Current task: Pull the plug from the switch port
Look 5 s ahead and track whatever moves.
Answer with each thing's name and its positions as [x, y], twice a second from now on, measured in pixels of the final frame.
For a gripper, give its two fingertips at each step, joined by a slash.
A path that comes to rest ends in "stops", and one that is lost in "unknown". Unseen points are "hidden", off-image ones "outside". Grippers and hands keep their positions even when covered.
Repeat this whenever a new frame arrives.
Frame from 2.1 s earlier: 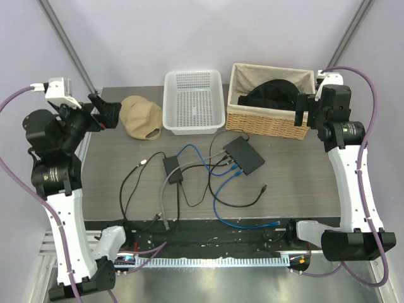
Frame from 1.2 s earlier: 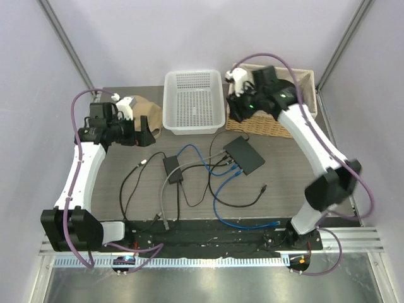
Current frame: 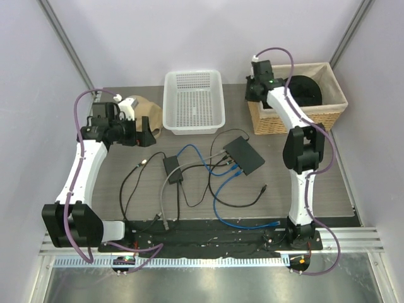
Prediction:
black network switch: [244, 155] [244, 155] [244, 155] [243, 155] [229, 155] [225, 157] [223, 157] [223, 157] [223, 158] [218, 161] [209, 169]
blue ethernet cable: [235, 206] [235, 206] [235, 206] [233, 206] [219, 205] [210, 205] [208, 205] [208, 205] [207, 205] [200, 206] [184, 210]
short blue ethernet cable: [206, 162] [206, 162] [206, 162] [205, 161] [193, 158] [187, 157] [185, 157] [185, 157] [184, 157] [179, 158] [169, 163]
gray ethernet cable: [180, 181] [180, 181] [180, 181] [179, 181] [171, 181] [169, 181] [169, 181] [169, 181] [168, 181] [165, 182] [157, 185]
short black ethernet cable: [229, 188] [229, 188] [229, 188] [228, 188] [212, 185] [205, 185] [203, 186] [203, 186] [203, 186] [197, 187] [181, 195]
black power adapter brick: [173, 170] [173, 170] [173, 170] [174, 169] [174, 169] [172, 168] [171, 168] [171, 168] [171, 168] [169, 168] [158, 170]
thin black power cord with plug: [210, 165] [210, 165] [210, 165] [209, 165] [200, 162] [195, 161] [193, 161] [193, 161] [193, 161] [188, 163] [178, 167]
robot's left gripper: [137, 139]/[156, 141] [154, 157]/[166, 171] [161, 162]/[171, 177] [167, 166]/[175, 175] [164, 164]/[174, 174] [133, 149]/[148, 162] [134, 116]/[153, 126] [191, 122]/[200, 134] [187, 125]/[199, 137] [175, 123]/[190, 137] [174, 137]/[187, 150]
robot's right gripper: [244, 100]/[245, 100] [236, 155]/[247, 148] [249, 166]/[261, 158] [252, 163]/[266, 158] [238, 166]/[250, 160] [231, 172]/[241, 165] [245, 152]/[257, 147] [236, 136]/[247, 132] [237, 150]/[245, 147] [227, 174]/[232, 168] [231, 167]/[237, 161]

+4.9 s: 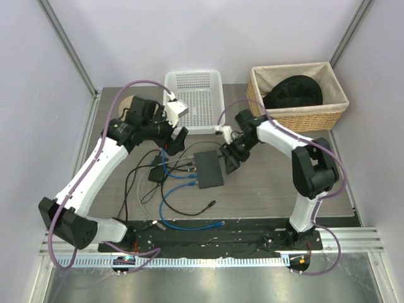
robot's left gripper: [171, 133]/[185, 148] [194, 161]/[194, 161] [202, 161]/[202, 161] [202, 162]/[202, 162] [202, 162]/[202, 162] [202, 162]/[202, 162] [204, 161]/[204, 161] stops
robot's right gripper: [227, 173]/[233, 167] [232, 144]/[239, 138] [228, 149]/[232, 142] [223, 163]/[223, 153] [218, 160]/[217, 152] [218, 158]/[217, 156] [218, 157]/[218, 157] [218, 158]/[218, 158] [219, 157]/[219, 157] [221, 158]/[221, 158] [227, 155]/[227, 155]

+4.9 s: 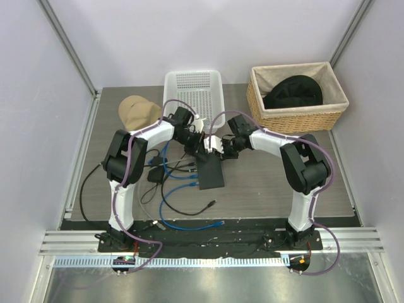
thin black power cord with plug: [179, 167] [181, 167] [178, 165] [173, 164] [173, 161] [173, 161] [173, 161] [171, 162] [159, 165] [148, 166] [146, 167]
robot's left gripper: [206, 160]/[206, 160] [206, 160]/[206, 160] [186, 143]/[194, 145] [185, 139]/[194, 143] [187, 133]/[196, 139] [197, 118]/[208, 127] [200, 115]/[205, 118] [201, 124]/[201, 124] [143, 107]/[143, 107] [108, 137]/[113, 134] [154, 123]/[163, 123]
robot's right gripper: [222, 158]/[222, 157] [234, 148]/[234, 148] [219, 131]/[219, 131] [195, 125]/[195, 125] [193, 111]/[193, 111] [196, 111]/[196, 111] [197, 115]/[197, 115] [201, 107]/[205, 112] [229, 97]/[242, 94] [231, 128]/[243, 122] [219, 145]/[229, 135]

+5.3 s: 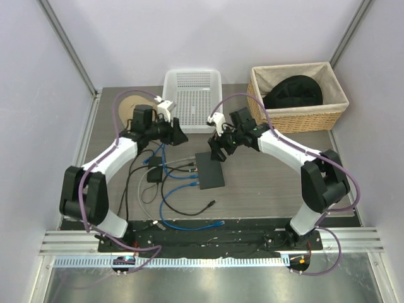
black network switch: [210, 170] [210, 170] [210, 170] [211, 170] [214, 169] [219, 168] stops
robot's left gripper: [181, 136]/[187, 138] [194, 163]/[194, 163] [197, 170]/[198, 170] [199, 172]/[199, 172] [203, 171]/[203, 171] [207, 168]/[207, 168] [193, 155]/[195, 159] [166, 185]/[166, 189] [158, 189]/[162, 196] [160, 192]/[166, 198] [162, 193]/[167, 199]
robot's right gripper: [213, 157]/[220, 146] [224, 170]/[231, 162] [227, 163]/[233, 158] [228, 161]/[234, 157] [228, 162]/[235, 158] [230, 159]/[237, 156] [225, 160]/[232, 154] stops

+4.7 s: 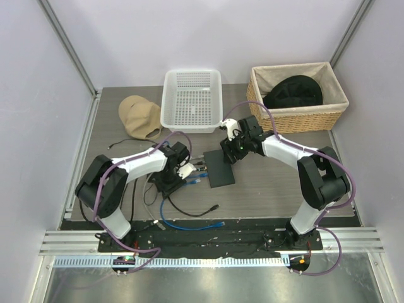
blue ethernet cable: [184, 210] [183, 210] [167, 212] [145, 216] [170, 190] [161, 118] [121, 154] [116, 160] [117, 163] stops
robot's left gripper: [161, 191]/[166, 198] [162, 194]/[166, 200] [156, 198]/[156, 198] [136, 197]/[136, 197] [174, 169]/[174, 169] [145, 97]/[145, 97] [99, 145]/[99, 145] [99, 152]/[107, 154] [157, 131]/[166, 135] [188, 151]/[195, 153] [194, 155]/[199, 155]
robot's right gripper: [225, 161]/[232, 154] [225, 160]/[232, 153] [226, 159]/[233, 152] [225, 156]/[232, 149] [226, 159]/[234, 152] [232, 160]/[239, 153] [231, 157]/[239, 151] [232, 156]/[240, 149] [231, 156]/[239, 149] [222, 147]/[231, 141] [219, 160]/[225, 155]

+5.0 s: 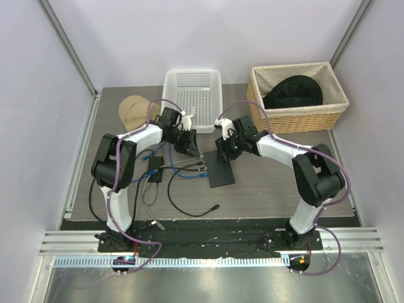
robot's left gripper: [195, 155]/[199, 155] [196, 156]/[200, 155] [202, 153]/[205, 152] [198, 155]/[202, 155] [197, 157]/[200, 157] [197, 159]/[199, 159] [193, 156]/[193, 156] [160, 128]/[164, 130] [138, 183]/[140, 184] [140, 184]/[143, 186] [143, 182]/[147, 183]
robot's right gripper: [219, 160]/[224, 156] [219, 159]/[219, 159] [219, 159]/[219, 159] [219, 159]/[219, 159] [218, 159]/[218, 159] [218, 159]/[218, 159] [218, 160]/[218, 160] [222, 163]/[222, 163] stops

